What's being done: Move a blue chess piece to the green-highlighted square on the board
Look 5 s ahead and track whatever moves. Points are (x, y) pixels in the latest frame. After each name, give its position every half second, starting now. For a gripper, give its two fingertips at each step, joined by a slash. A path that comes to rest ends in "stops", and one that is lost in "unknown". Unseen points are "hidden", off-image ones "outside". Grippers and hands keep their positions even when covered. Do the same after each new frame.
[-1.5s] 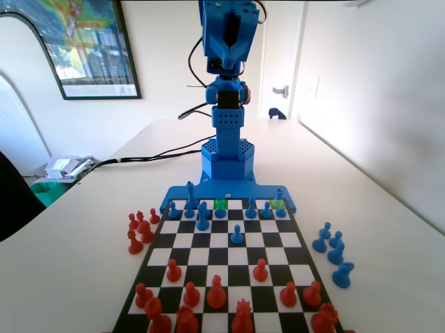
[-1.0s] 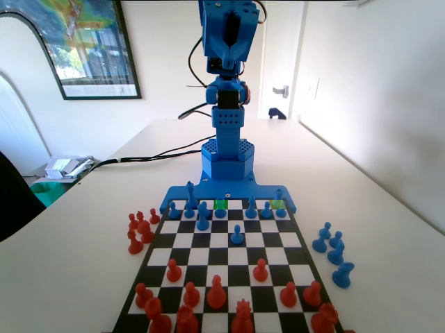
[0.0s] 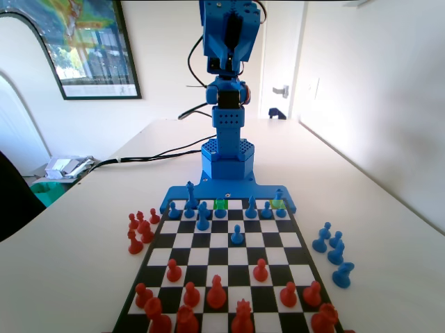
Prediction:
gripper: (238, 85)/(231, 84) (248, 70)/(247, 69) (273, 87)/(273, 87) (283, 121)/(283, 121) (283, 153)/(283, 153) (277, 179)/(277, 182) (281, 183)/(281, 187) (279, 193)/(279, 197) (279, 199)/(280, 204) (281, 200)/(282, 205) (279, 203)/(279, 208)

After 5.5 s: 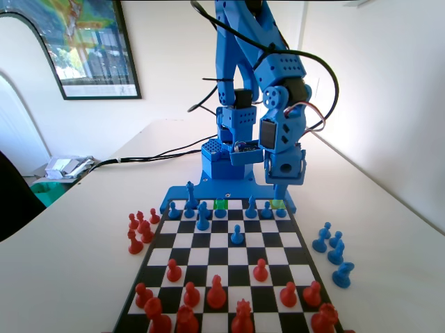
blue chess rook: (278, 198) (278, 197) (274, 193) (268, 189) (246, 187) (227, 187) (219, 195) (220, 197) stops
gripper: (278, 204)/(278, 209) (279, 204)/(279, 206) (272, 200)/(272, 202) (268, 195)/(268, 198) (249, 193)/(248, 195) (231, 193)/(229, 195) (222, 200)/(220, 201) (223, 205)/(221, 207) (223, 206)/(221, 208) (224, 208)/(219, 213) (224, 201)/(217, 208)

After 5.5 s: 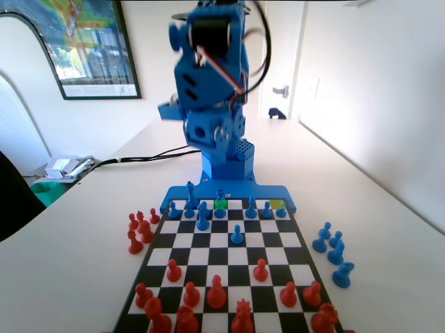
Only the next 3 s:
gripper: (222, 173)/(220, 175) (230, 144)/(230, 144) (238, 104)/(238, 104) (242, 87)/(242, 87) (240, 86)/(240, 86) stops

